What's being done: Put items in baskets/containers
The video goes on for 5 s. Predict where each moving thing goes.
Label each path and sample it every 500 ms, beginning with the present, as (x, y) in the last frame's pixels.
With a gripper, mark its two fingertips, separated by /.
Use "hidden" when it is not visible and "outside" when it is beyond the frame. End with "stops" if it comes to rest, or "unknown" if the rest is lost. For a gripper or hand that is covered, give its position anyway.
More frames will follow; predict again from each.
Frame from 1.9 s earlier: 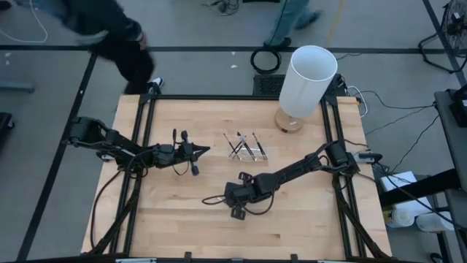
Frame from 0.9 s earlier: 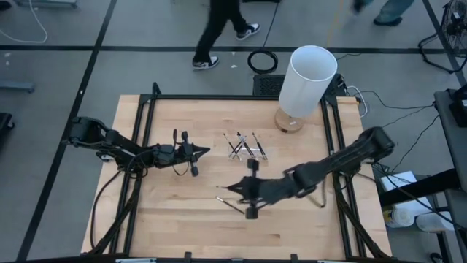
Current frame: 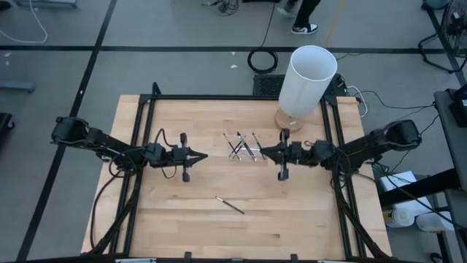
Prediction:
slim black makeup brush: (260, 152) (258, 141) (262, 140) (261, 142) (260, 143) (260, 145) (264, 147) (265, 147) (263, 146) (260, 146) (259, 145)
robot's left gripper: (208, 155)/(208, 156) (208, 155)/(208, 156) (208, 156)/(209, 157) (208, 155)/(208, 156) (208, 155)/(208, 156) (208, 155)/(208, 156) (199, 151)/(199, 152) (184, 152)/(184, 153) (183, 151)/(183, 152) (182, 156)/(182, 157) (178, 157)/(178, 158)
robot's right gripper: (261, 151)/(261, 151) (256, 139)/(256, 139) (260, 136)/(260, 136) (259, 138)/(259, 138) (258, 139)/(258, 139) (257, 142)/(257, 142) (263, 143)/(263, 143) (263, 145)/(263, 145) (264, 145)/(264, 144) (265, 142)/(266, 136) (286, 145)/(286, 144)

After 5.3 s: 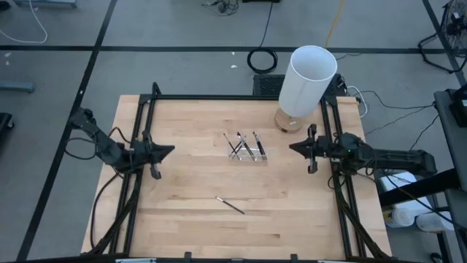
robot's left gripper: (176, 148)/(176, 149) (176, 143)/(177, 143) (192, 161)/(192, 161) (216, 183)/(216, 184) (229, 194)/(228, 201) (232, 199)/(229, 210) (234, 200)/(230, 211) (232, 198)/(227, 208) (231, 200)/(225, 210) (228, 206)/(226, 209) (227, 207)/(226, 208)

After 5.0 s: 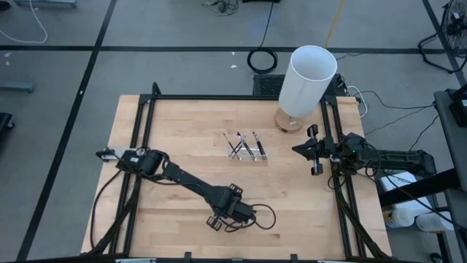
robot's left gripper: (227, 207)/(226, 208) (225, 207)/(225, 208) (226, 202)/(226, 202) (241, 195)/(241, 195) (248, 192)/(248, 193) (239, 203)/(239, 203) (227, 209)/(228, 209) (221, 210)/(221, 210) (217, 210)/(217, 210) (210, 209)/(210, 209) (211, 209)/(211, 210)

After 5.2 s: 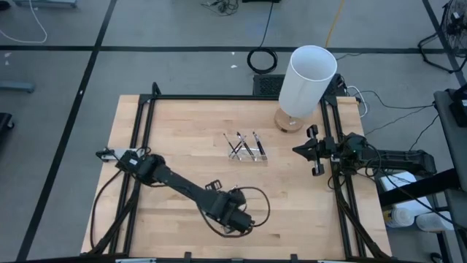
robot's left gripper: (222, 204)/(223, 205) (230, 183)/(233, 189) (223, 184)/(229, 198) (217, 183)/(222, 197) (227, 190)/(229, 204) (227, 191)/(233, 202) (225, 188)/(231, 200) (225, 189)/(230, 199) (225, 195)/(225, 197) stops

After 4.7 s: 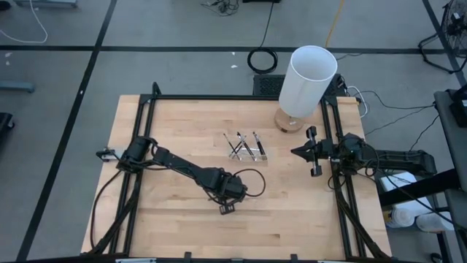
robot's left gripper: (222, 197)/(222, 198) (223, 196)/(223, 196) (222, 193)/(222, 193) (226, 194)/(226, 197) (226, 186)/(228, 195) (219, 190)/(221, 198) (221, 191)/(222, 196) (223, 192)/(223, 193) (225, 191)/(225, 191) stops

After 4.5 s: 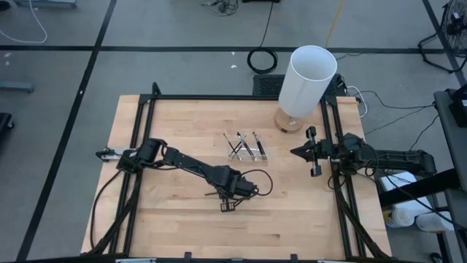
black makeup brush with silver ferrule: (220, 192) (221, 192) (221, 191) (226, 190) hidden hidden (263, 133) (248, 128) (236, 127) (236, 133) (236, 139)
robot's left gripper: (228, 190)/(228, 190) (228, 189)/(228, 190) (228, 189)/(228, 190) (229, 188)/(229, 189) (245, 182)/(245, 182) (265, 166)/(265, 166) (269, 138)/(269, 139) (247, 121)/(247, 123) (236, 123)/(236, 124) (222, 128)/(222, 129) (230, 135)/(230, 137)

